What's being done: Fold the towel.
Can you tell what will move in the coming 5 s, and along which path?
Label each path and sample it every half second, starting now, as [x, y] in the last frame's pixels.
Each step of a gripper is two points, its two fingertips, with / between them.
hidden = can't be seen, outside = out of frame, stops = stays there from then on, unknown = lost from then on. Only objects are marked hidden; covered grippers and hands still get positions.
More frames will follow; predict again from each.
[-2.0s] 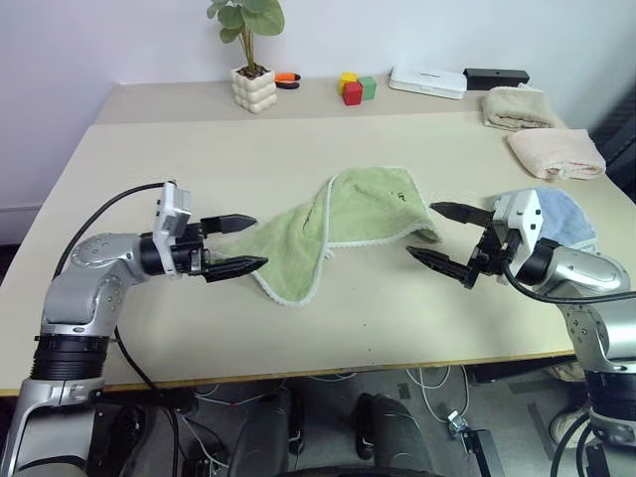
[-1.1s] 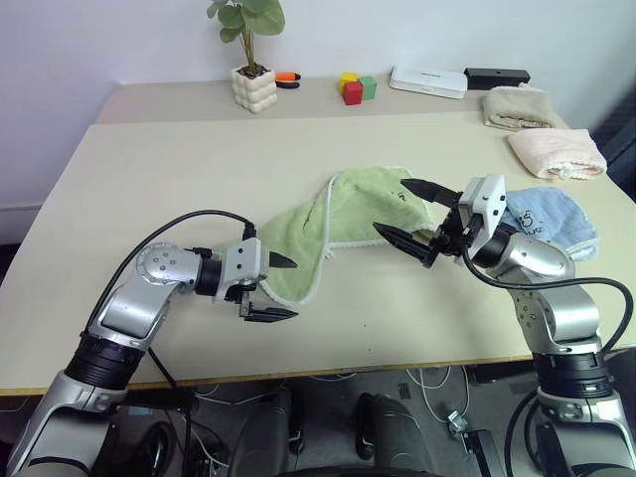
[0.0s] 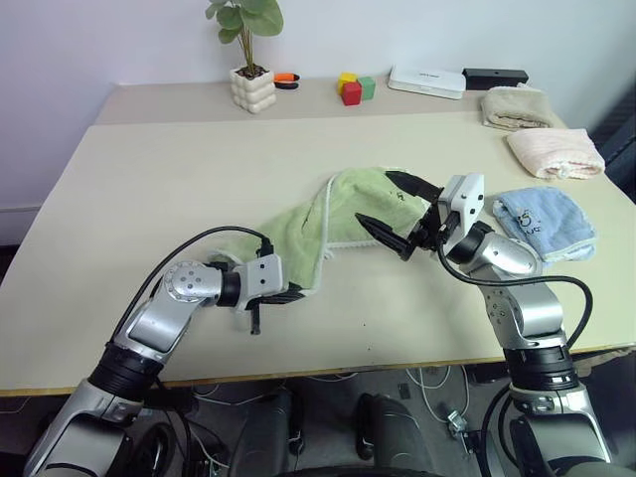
green towel: [326, 231] [328, 221] [322, 219] [316, 220] [331, 239] [343, 253] [339, 253] [337, 253] [321, 215] [296, 170] [297, 198]
left gripper: [303, 289]/[305, 295] [249, 228]/[255, 234] [239, 210]/[245, 216] [230, 200]/[237, 205] [230, 197]/[237, 203] [230, 195]/[237, 201] [233, 201]/[240, 206] [234, 201]/[240, 207] [206, 156]/[213, 161] [171, 113]/[178, 118] [181, 177]/[187, 182]
right gripper: [385, 173]/[355, 214] [400, 187]/[375, 228] [406, 205]/[398, 224] [408, 211]/[408, 219] [416, 180]/[407, 209] [426, 135]/[402, 175] [419, 196]/[413, 199] [426, 213]/[421, 216] [424, 166]/[419, 169] [423, 126]/[418, 129] [417, 192]/[411, 197]

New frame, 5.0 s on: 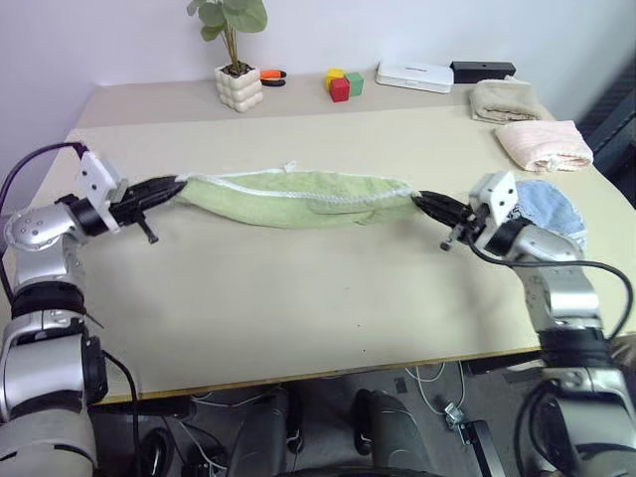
green towel: [297, 198] [298, 236] [298, 236] [295, 233] [293, 236] [296, 241] stops
left gripper: [181, 177]/[187, 182] [157, 224]/[164, 228] [155, 208]/[164, 212] [158, 202]/[167, 205] [161, 212]/[170, 214] [152, 203]/[185, 220] [165, 182]/[169, 182] [241, 196]/[246, 198] [222, 192]/[236, 202] [204, 188]/[225, 207] [210, 194]/[228, 223]
right gripper: [417, 192]/[411, 197] [443, 226]/[437, 232] [439, 211]/[433, 217] [429, 196]/[423, 201] [418, 200]/[412, 205] [425, 190]/[399, 223] [412, 175]/[408, 180] [360, 201]/[356, 202] [389, 222]/[385, 218] [418, 242]/[414, 235] [429, 250]/[426, 241]

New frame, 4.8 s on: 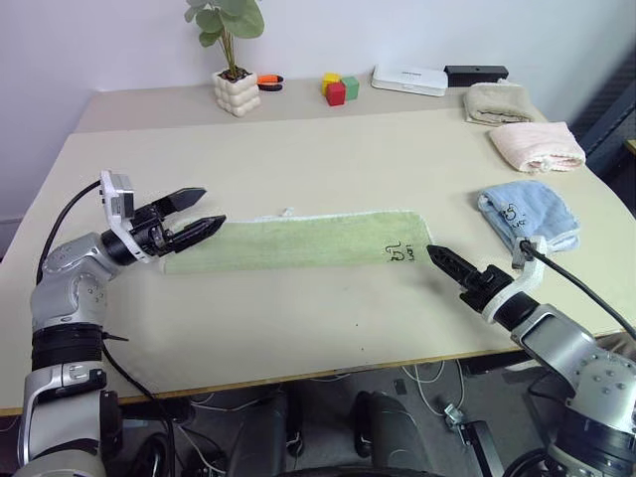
green towel: [296, 241] [297, 240] [297, 240] [331, 240] [318, 240] [296, 241] stops
left gripper: [207, 190]/[227, 217] [214, 201]/[230, 232] [220, 209]/[233, 243] [218, 206]/[232, 239] [219, 202]/[234, 235] [220, 209]/[237, 243] [219, 211]/[237, 245] [219, 206]/[237, 240] [225, 206]/[243, 241] [225, 213]/[243, 244] [220, 228]/[239, 237]
right gripper: [431, 254]/[427, 245] [426, 243]/[423, 236] [422, 233]/[419, 227] [460, 232]/[458, 227] [403, 218]/[400, 219] [329, 237]/[325, 241] [314, 247]/[304, 258] [339, 204]/[326, 211] [342, 191]/[337, 194] [332, 218]/[319, 229] [336, 205]/[313, 234]

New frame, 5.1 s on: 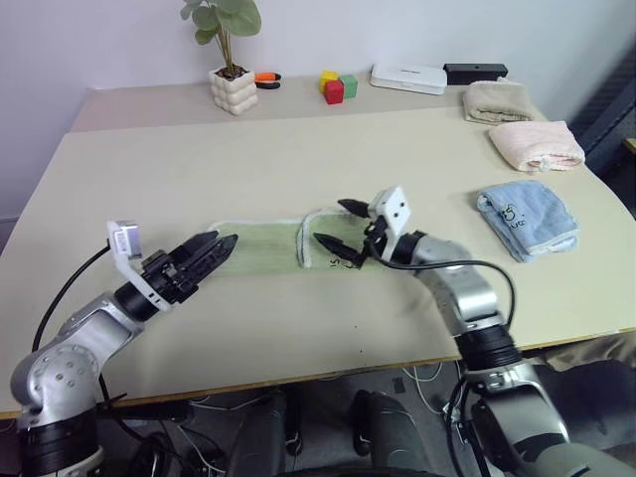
green towel: [296, 243] [297, 243] [298, 242] [302, 241] [332, 230] [352, 233] [356, 235] [356, 236] [355, 237] [354, 238] [349, 238]
left gripper: [219, 232]/[237, 236] [221, 261]/[225, 252] [221, 259]/[222, 252] [228, 250]/[229, 243] [309, 228]/[313, 227] [373, 241]/[379, 243] [382, 240]/[402, 256] [339, 186]/[353, 191] [338, 198]/[345, 199] [334, 211]/[339, 211] [308, 202]/[335, 211]
right gripper: [337, 201]/[313, 234] [350, 192]/[333, 236] [348, 188]/[328, 231] [359, 187]/[338, 228] [421, 196]/[397, 236] [461, 195]/[429, 234] [465, 182]/[430, 221] [441, 153]/[421, 168] [376, 203]/[369, 206] [377, 217]/[372, 219] [408, 220]/[379, 216]

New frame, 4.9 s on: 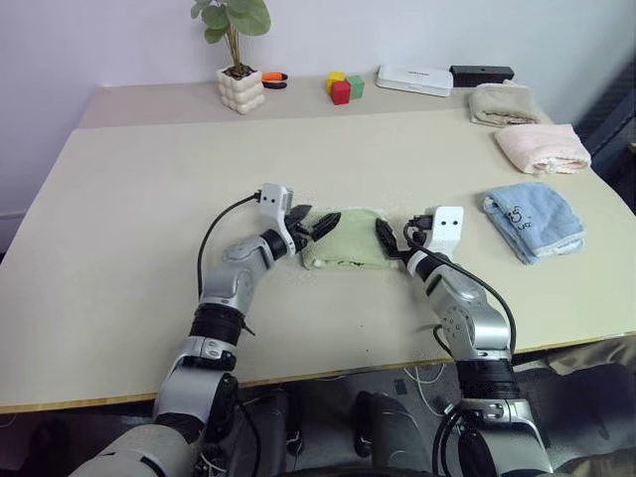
green towel: [350, 238] [348, 238] [351, 238] [354, 238] [361, 238] [372, 238] [308, 206] [226, 192] [161, 206] [163, 214] [165, 214]
left gripper: [312, 206]/[341, 214] [291, 186]/[314, 203] [286, 217]/[300, 220] [288, 243]/[296, 236] [326, 243]/[335, 238] [350, 236]/[355, 234] [288, 212]/[291, 208] [212, 207]/[214, 203] [160, 224]/[159, 219] [187, 230]/[188, 223] [236, 229]/[237, 219]
right gripper: [405, 223]/[377, 219] [418, 209]/[388, 207] [422, 189]/[393, 201] [426, 179]/[398, 208] [427, 197]/[405, 243] [432, 197]/[408, 244] [434, 197]/[412, 246] [425, 195]/[406, 244] [409, 193]/[394, 242] [408, 195]/[393, 242] [405, 189]/[391, 235]

